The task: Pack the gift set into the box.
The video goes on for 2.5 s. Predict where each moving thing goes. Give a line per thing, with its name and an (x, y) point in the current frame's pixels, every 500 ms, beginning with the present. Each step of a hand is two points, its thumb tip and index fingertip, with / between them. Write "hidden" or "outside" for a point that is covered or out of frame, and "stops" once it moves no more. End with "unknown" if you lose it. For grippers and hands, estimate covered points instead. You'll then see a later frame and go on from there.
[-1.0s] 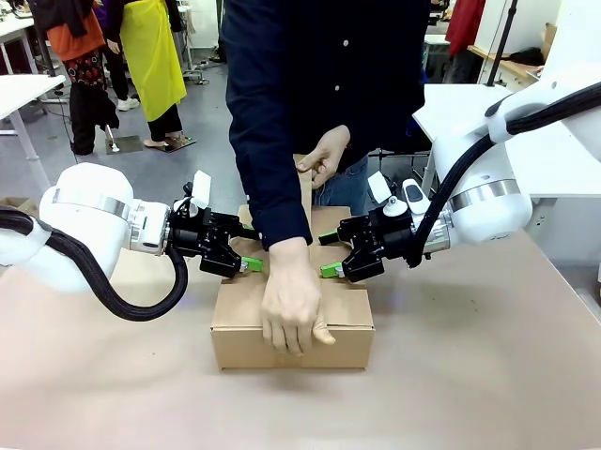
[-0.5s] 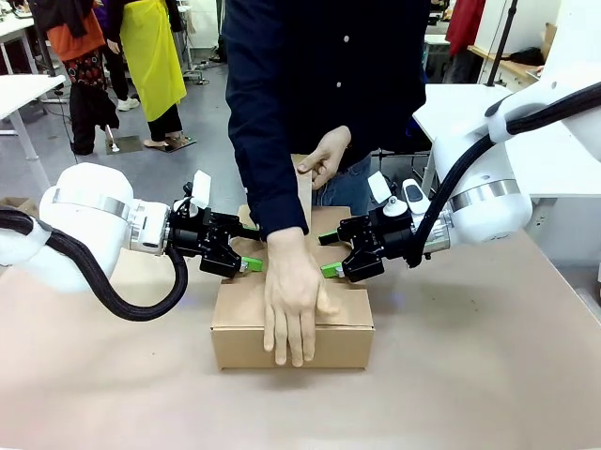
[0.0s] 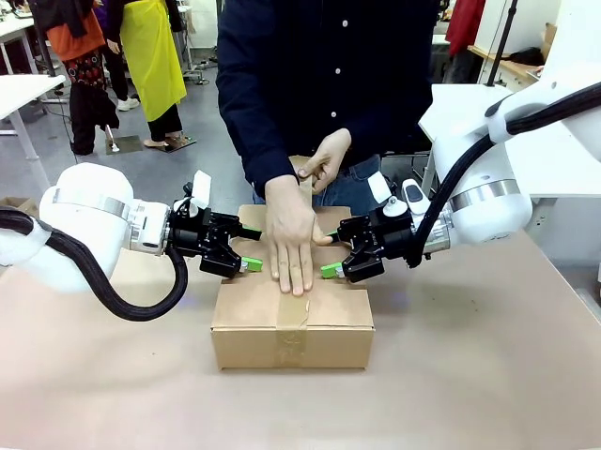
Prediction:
brown packing tape strip: (295, 265) (295, 268) (295, 273) (296, 278) (295, 281) (295, 284)
hand on the left: (331, 240)/(308, 288) (330, 206)/(306, 250) (323, 193)/(308, 231) (317, 181)/(310, 211) (307, 190)/(304, 214) (297, 206)/(292, 228)
hand on the right: (300, 174)/(306, 182) (298, 167)/(302, 179) (299, 174)/(305, 188) (301, 181)/(308, 197) (317, 193)/(326, 210) (345, 212)/(349, 229)

